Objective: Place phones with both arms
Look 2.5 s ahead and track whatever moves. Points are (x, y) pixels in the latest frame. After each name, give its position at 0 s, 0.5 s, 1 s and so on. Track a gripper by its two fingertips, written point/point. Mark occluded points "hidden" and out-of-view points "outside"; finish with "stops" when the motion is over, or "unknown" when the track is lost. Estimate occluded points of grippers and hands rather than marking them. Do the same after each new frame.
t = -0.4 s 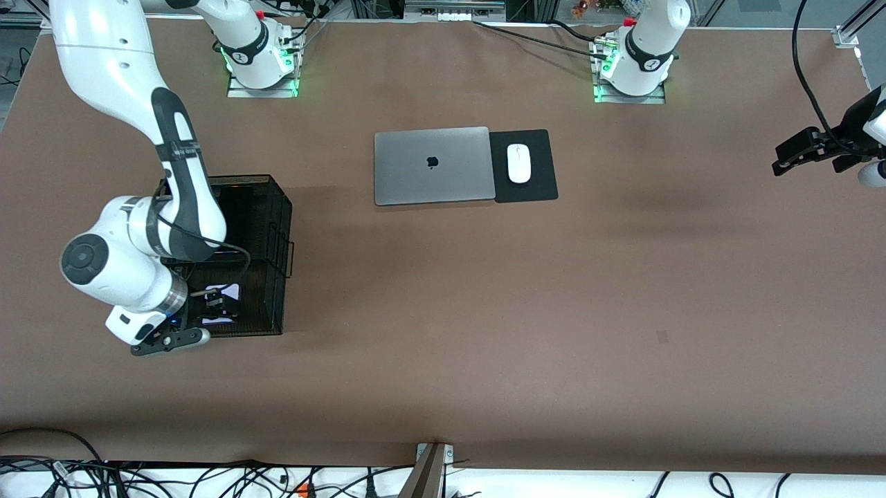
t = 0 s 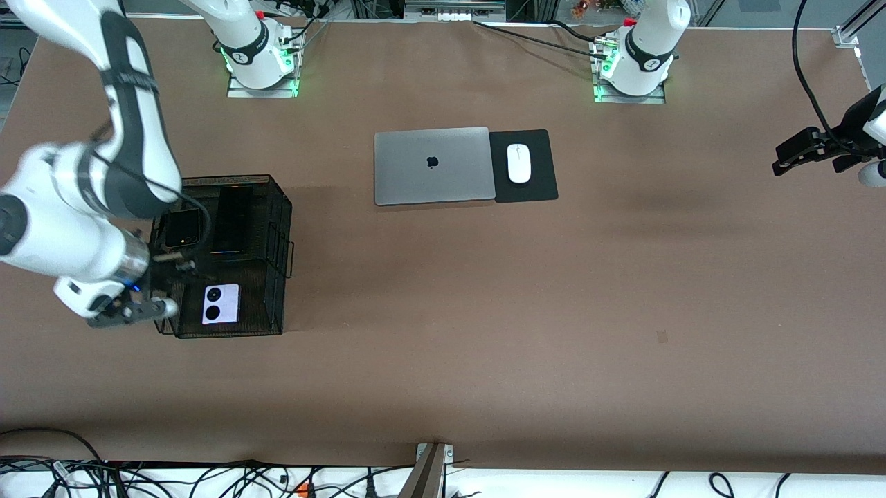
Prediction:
robot's right gripper: (170, 286)/(214, 279) (104, 199)/(155, 197) (60, 173)/(113, 176) (65, 172)/(117, 175) (58, 175)/(112, 179) (51, 178)/(106, 183)

